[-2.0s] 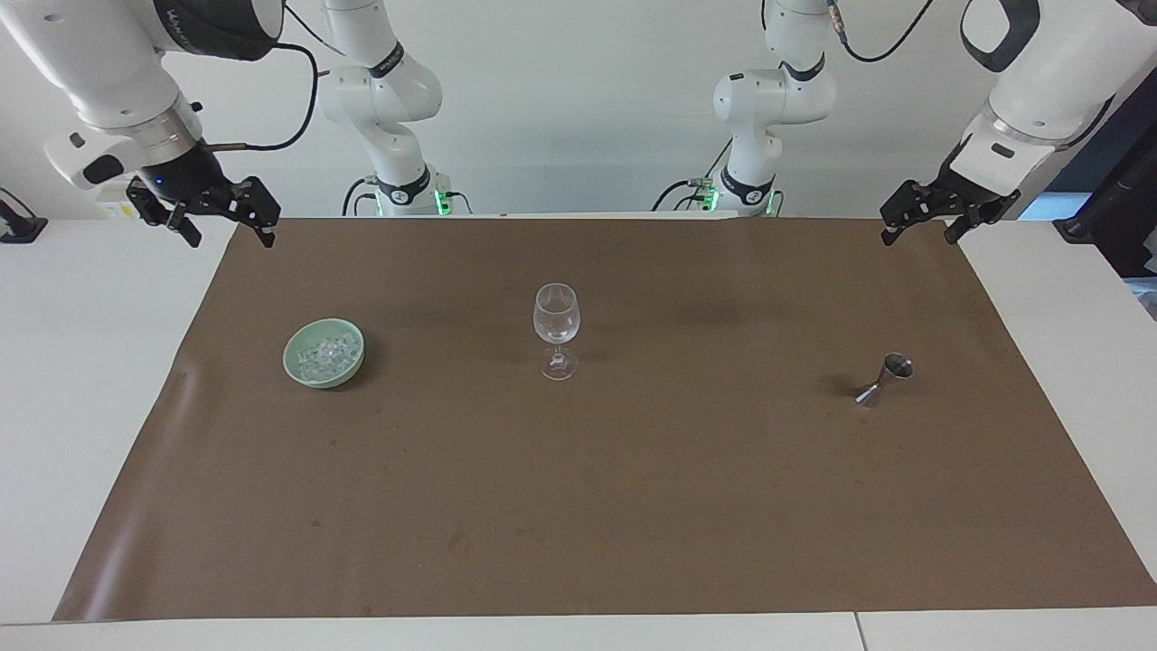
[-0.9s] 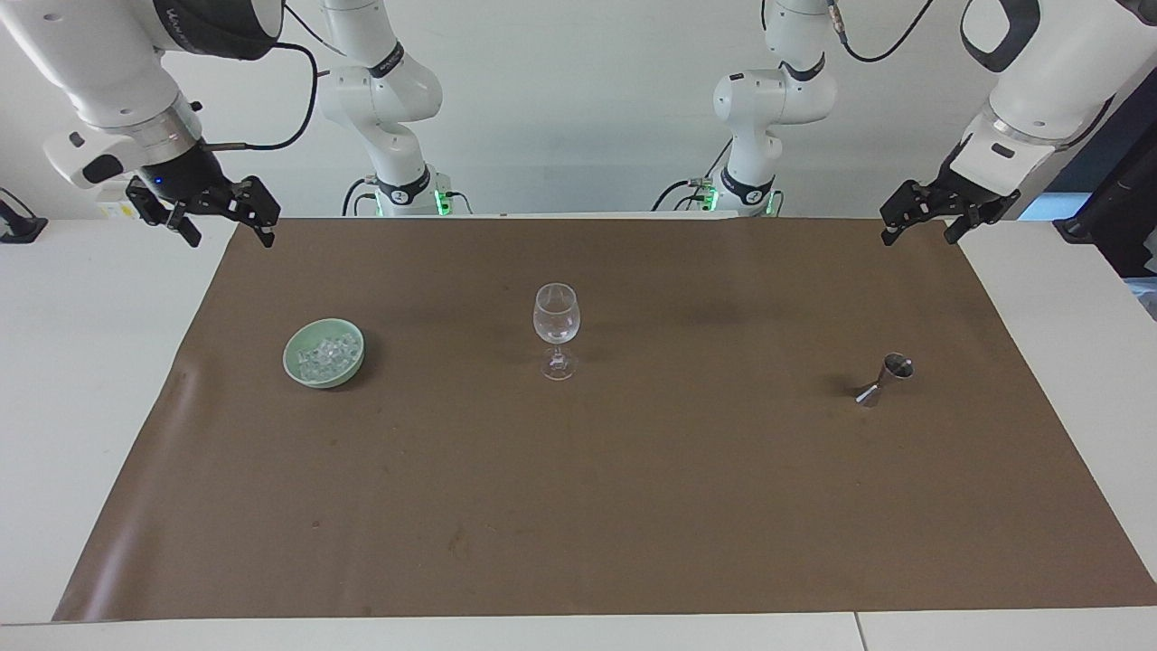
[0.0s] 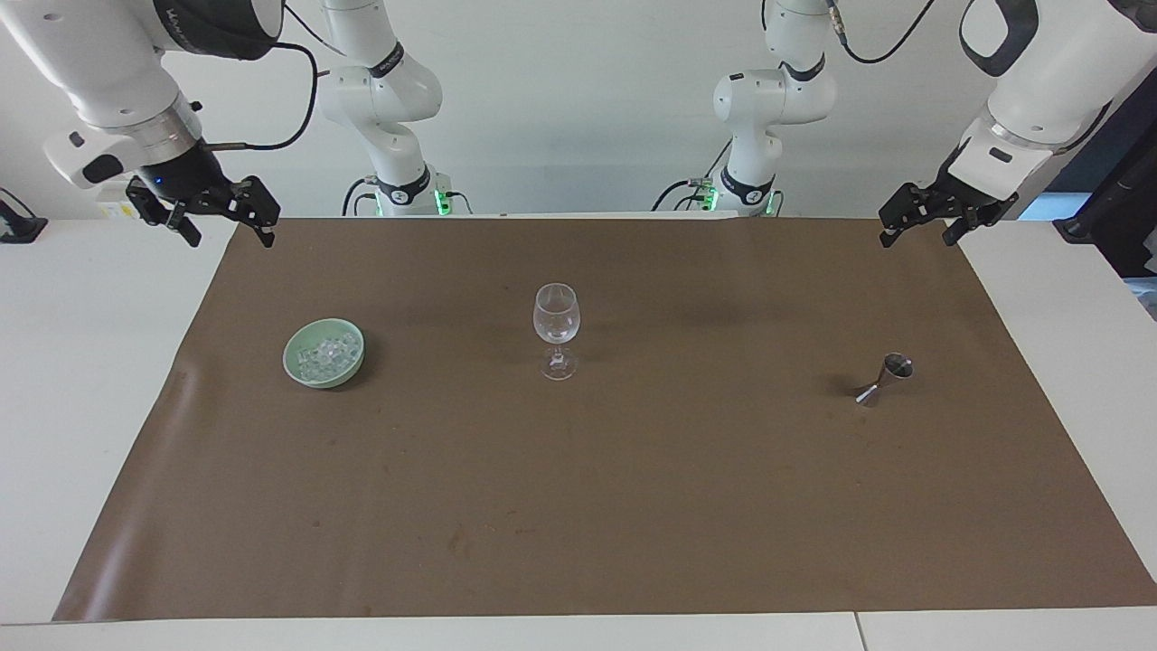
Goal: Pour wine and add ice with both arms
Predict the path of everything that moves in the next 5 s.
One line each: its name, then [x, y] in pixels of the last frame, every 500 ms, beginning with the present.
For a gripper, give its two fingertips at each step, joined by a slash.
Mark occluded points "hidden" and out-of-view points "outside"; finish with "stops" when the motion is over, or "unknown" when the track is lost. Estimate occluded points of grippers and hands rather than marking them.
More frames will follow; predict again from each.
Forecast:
robot's left gripper: [888, 242]/[946, 240] [887, 309]/[945, 306] [892, 391]/[949, 387] [905, 391]/[941, 367] [917, 394]/[916, 351] [965, 405]/[937, 360] [937, 396]/[909, 352] [917, 396]/[884, 355] [906, 408]/[870, 369] [904, 410]/[869, 373] [897, 407]/[871, 380]

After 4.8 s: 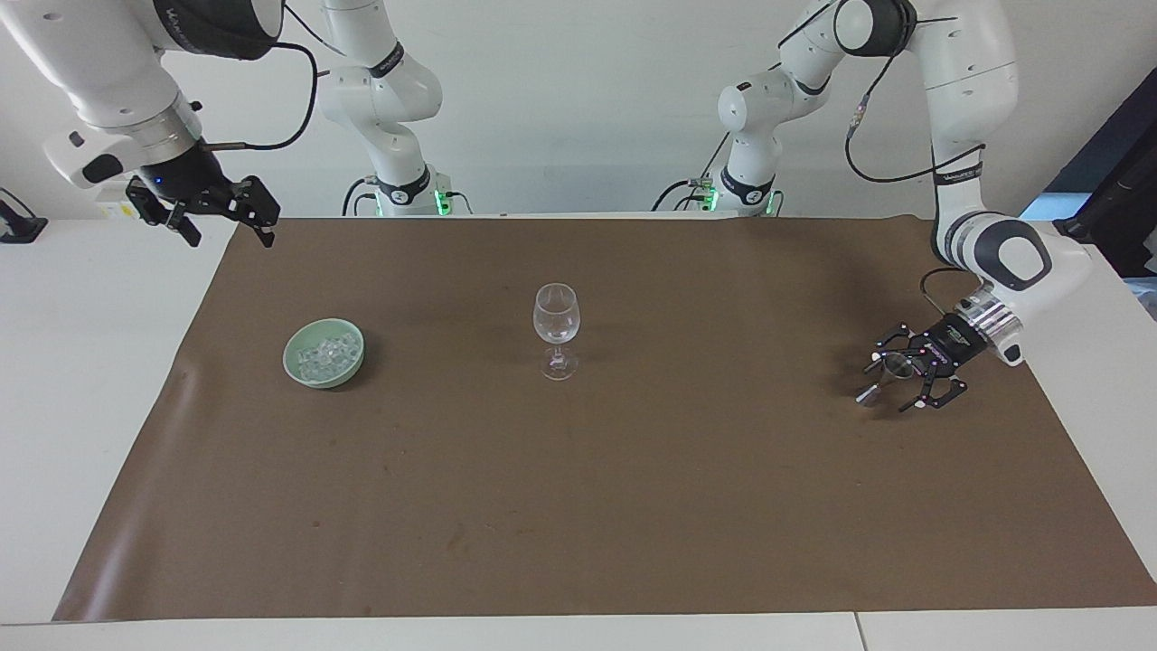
metal jigger: [884, 380] [891, 385] [889, 370] [881, 345] [836, 282] [721, 262] [644, 261] [622, 274] [606, 288] [601, 293] [597, 295]
robot's left gripper: [901, 410]/[868, 374] [888, 400]/[879, 391] [899, 397]/[890, 387] [880, 361]/[870, 351] [833, 297]/[825, 285] [717, 281]/[710, 269] [641, 280]/[634, 269] [618, 293]/[613, 283] [608, 304]/[605, 296] [608, 313]/[606, 305] [597, 309]/[597, 302]

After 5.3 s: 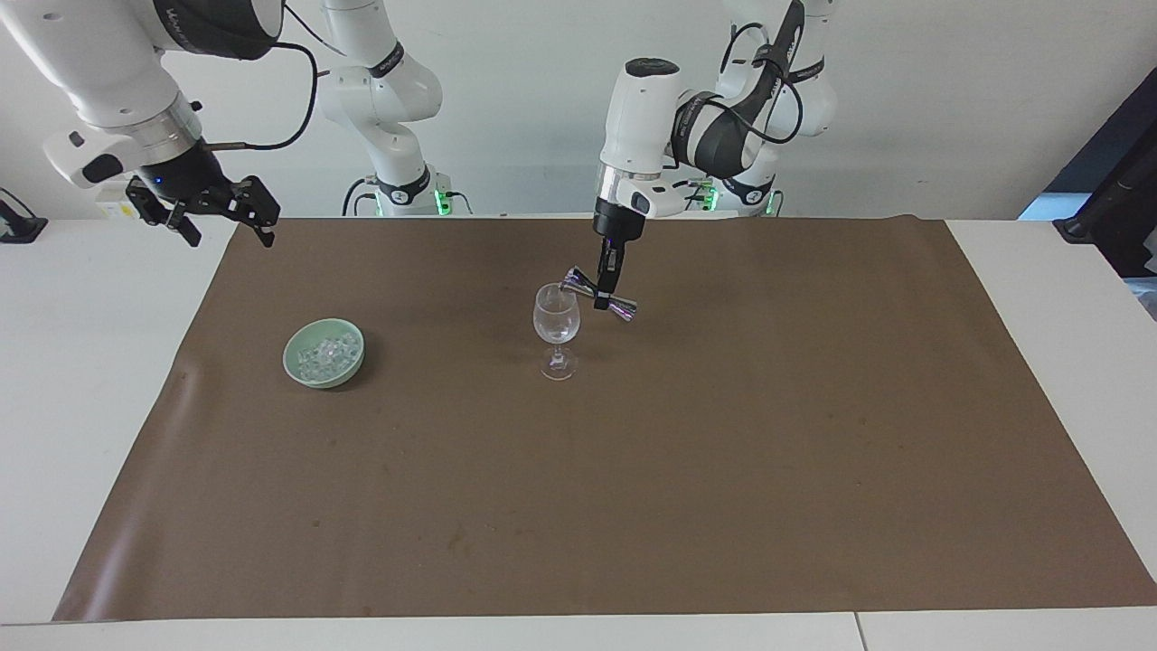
metal jigger: [598, 295] [604, 293] [601, 290] [598, 289] [595, 291] [595, 292] [595, 288] [607, 288] [662, 300] [747, 322] [831, 340]
robot's left gripper: [600, 308]/[601, 302] [606, 306]/[606, 300] [604, 304]/[604, 299] [605, 302]/[607, 296] [597, 307]/[600, 302] [599, 303]/[602, 298] [600, 301]/[603, 295] [607, 298]/[608, 292] [662, 316]/[659, 308] [747, 343]/[741, 332] [836, 358]/[827, 349]
robot's right gripper: [198, 241]/[267, 243] [198, 241]/[267, 243] [198, 241]/[267, 243] [198, 241]/[267, 243] [198, 241]/[267, 243] [198, 241]/[267, 243] [198, 241]/[267, 243] [205, 242]/[273, 244] [234, 267]/[302, 265] [277, 321]/[337, 315] [282, 346]/[336, 339]

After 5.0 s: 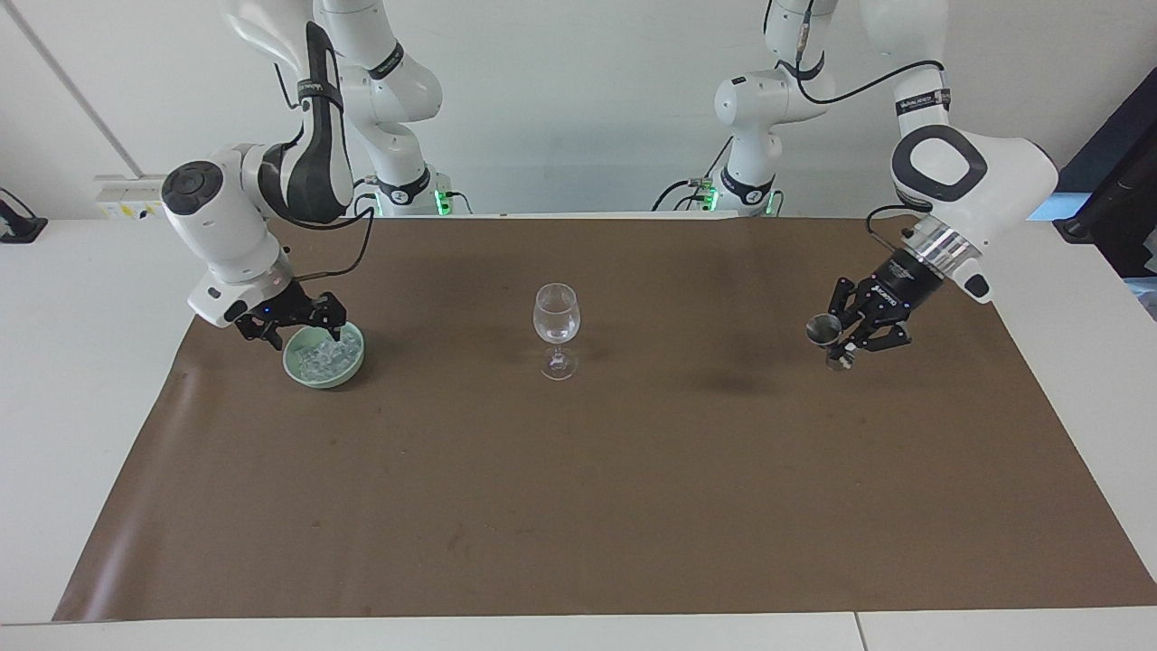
metal jigger: [830, 340] [887, 373] [907, 390] [893, 396] stops
robot's left gripper: [835, 358]/[826, 348] [892, 391]/[880, 383] [911, 406]/[898, 400] [895, 412]/[882, 406] [897, 412]/[877, 404] [913, 408]/[861, 386] [911, 391]/[864, 365] [941, 379]/[903, 347] [965, 372]/[950, 336] [913, 347]/[932, 316] [873, 300]/[923, 288]
robot's right gripper: [282, 346]/[336, 339] [296, 348]/[342, 342] [302, 347]/[343, 342] [306, 350]/[343, 345] [310, 350]/[345, 346] [312, 354]/[346, 350] stops

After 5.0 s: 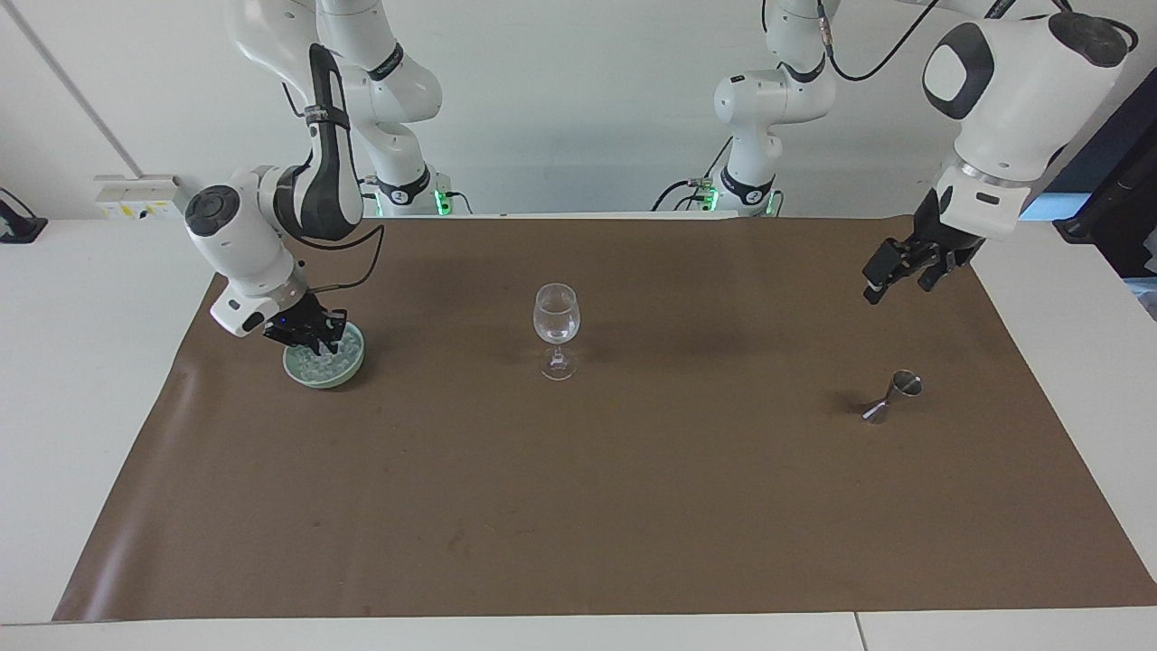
clear ice cube: [327, 351] [327, 342] [375, 308] [501, 272] [559, 280] [555, 295] [554, 307] [557, 329] stops
robot's left gripper: [873, 301]/[922, 288] [865, 243]/[923, 239] [874, 238]/[932, 237] stops
robot's right gripper: [321, 352]/[334, 351] [321, 347]/[334, 345] [367, 315]/[382, 312] [510, 275]/[526, 274] [557, 295]/[572, 294] [550, 309]/[564, 308] [537, 304]/[573, 302] [518, 284]/[562, 283] [373, 270]/[437, 270] [280, 233]/[347, 238] [219, 238]/[286, 245]

